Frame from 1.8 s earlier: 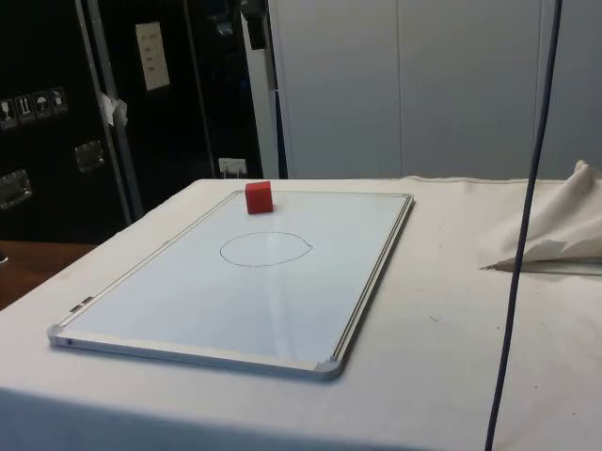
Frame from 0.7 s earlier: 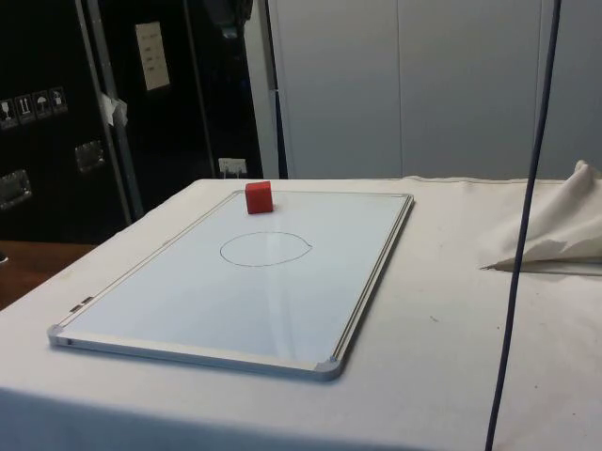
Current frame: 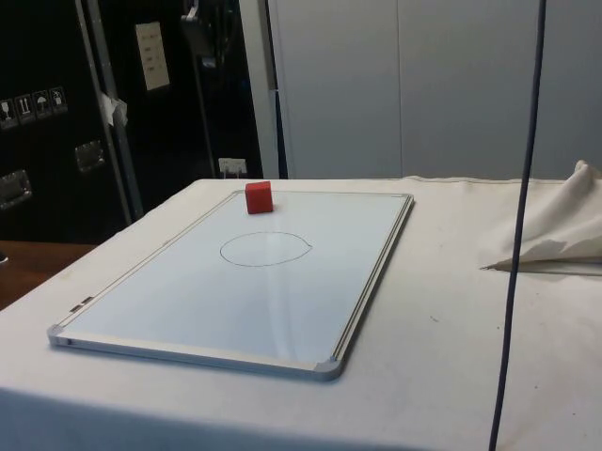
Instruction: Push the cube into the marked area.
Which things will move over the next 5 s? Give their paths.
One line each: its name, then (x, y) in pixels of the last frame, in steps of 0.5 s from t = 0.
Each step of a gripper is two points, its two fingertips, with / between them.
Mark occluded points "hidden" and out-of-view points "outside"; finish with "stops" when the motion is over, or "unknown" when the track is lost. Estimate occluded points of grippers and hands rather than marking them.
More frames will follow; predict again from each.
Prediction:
black robot gripper: (214, 97)/(216, 95) (217, 122)/(220, 120) (227, 142)/(229, 140) (230, 143)/(233, 141) (239, 150)/(242, 148) (251, 162)/(254, 160) (260, 177)/(263, 175) (265, 185)/(268, 183) (261, 188)/(264, 186) (257, 191)/(260, 189) (256, 193)/(259, 191)

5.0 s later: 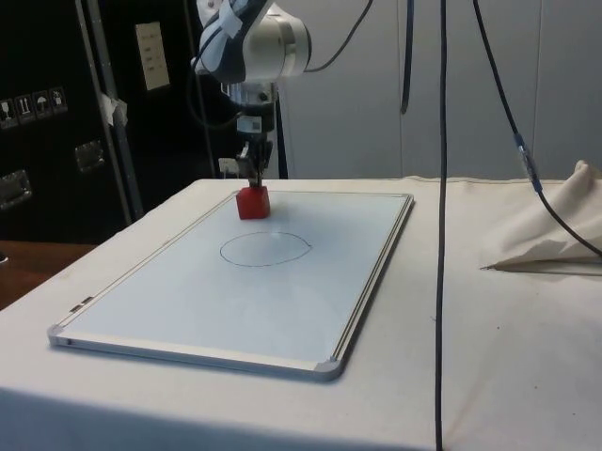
red cube: (253, 203) (242, 210) (238, 213) (230, 219) (222, 225) (221, 228) (227, 229) (243, 232) (255, 234) stops
black robot gripper: (256, 193)/(259, 191) (241, 201)/(244, 199) (236, 205)/(239, 203) (226, 211)/(229, 209) (216, 217)/(219, 215) (210, 222)/(212, 220) (211, 226)/(213, 223) (225, 229)/(227, 226) (230, 230)/(232, 227) (218, 218)/(220, 216) (209, 196)/(211, 193)

